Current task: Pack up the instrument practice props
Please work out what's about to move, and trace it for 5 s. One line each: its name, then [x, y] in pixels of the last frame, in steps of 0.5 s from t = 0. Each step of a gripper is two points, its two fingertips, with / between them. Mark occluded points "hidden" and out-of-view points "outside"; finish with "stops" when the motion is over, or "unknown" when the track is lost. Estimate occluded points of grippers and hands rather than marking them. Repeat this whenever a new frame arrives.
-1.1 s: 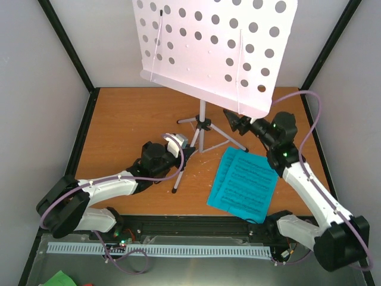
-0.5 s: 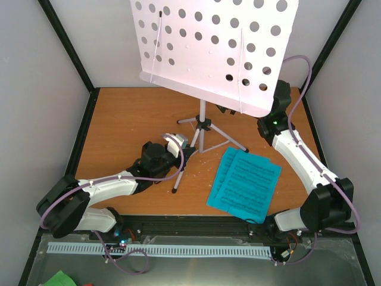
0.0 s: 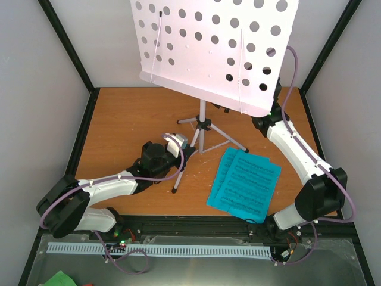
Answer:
white perforated tripod music stand: [213, 76] [212, 75] [203, 70] [207, 65] [216, 68] [224, 93] [222, 114] [219, 121] [221, 125] [223, 130] [221, 129]
robot's left gripper: [193, 147]/[195, 149] [193, 147]/[195, 149] [192, 139]/[194, 141] [191, 125]/[194, 127] [193, 132]/[196, 134] [189, 157]/[192, 159] [189, 166]/[191, 167] [191, 166]/[193, 167] [192, 167]/[194, 168] [196, 169]/[198, 170] [195, 162]/[197, 162]
robot's right gripper: [199, 92]/[201, 86] [197, 93]/[198, 88] [191, 87]/[193, 83] [191, 88]/[192, 84] [195, 91]/[197, 88] [202, 114]/[204, 114] [207, 129]/[209, 130] [208, 132]/[210, 134] [209, 135]/[211, 137] [212, 140]/[216, 143] [211, 138]/[216, 141]

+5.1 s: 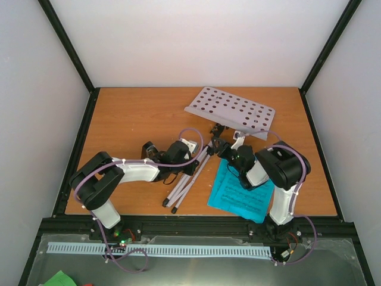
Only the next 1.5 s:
robot's left gripper: [195, 161]/[198, 162] [197, 143]/[213, 152] [152, 88]/[170, 94] [97, 142]/[113, 133]
robot's right gripper: [211, 138]/[217, 140] [218, 119]/[233, 119] [258, 109]/[282, 111] [266, 136]/[288, 141]

